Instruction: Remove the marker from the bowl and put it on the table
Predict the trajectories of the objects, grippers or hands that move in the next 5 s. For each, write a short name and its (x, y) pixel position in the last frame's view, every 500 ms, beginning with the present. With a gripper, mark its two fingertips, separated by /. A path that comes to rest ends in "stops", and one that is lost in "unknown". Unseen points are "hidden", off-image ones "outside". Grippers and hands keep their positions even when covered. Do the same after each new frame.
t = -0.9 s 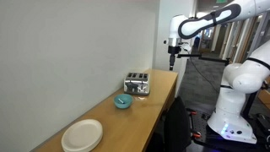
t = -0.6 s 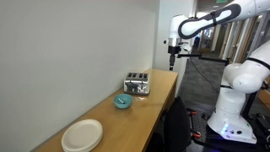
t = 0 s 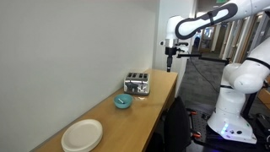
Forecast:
white marker with purple cap: (122, 101) (122, 101) (122, 101) (122, 101) (122, 101) (122, 101) (122, 101) (122, 101) (122, 102) (121, 100) (125, 96)
gripper: (168, 68)/(168, 72) (153, 74)/(150, 78) (135, 80)/(130, 83) (124, 85)/(119, 89) (126, 89)/(120, 93) (126, 94)/(120, 98) (127, 98)/(120, 102) (125, 99)/(118, 103) (123, 102)/(120, 104) (121, 101)/(120, 102) (119, 93)/(118, 93)

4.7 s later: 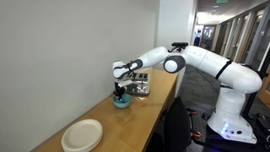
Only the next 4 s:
white marker with purple cap: (121, 100) (128, 94) (134, 88) (141, 86) (146, 91) (148, 93) (149, 99) (150, 109) (148, 108)
gripper: (120, 100)/(119, 100) (120, 89)/(119, 90) (128, 83)/(128, 83) (141, 86)/(141, 86) (145, 93)/(145, 93) (146, 93)/(146, 93) (148, 96)/(148, 97) (145, 95)/(148, 97) (141, 88)/(146, 93)

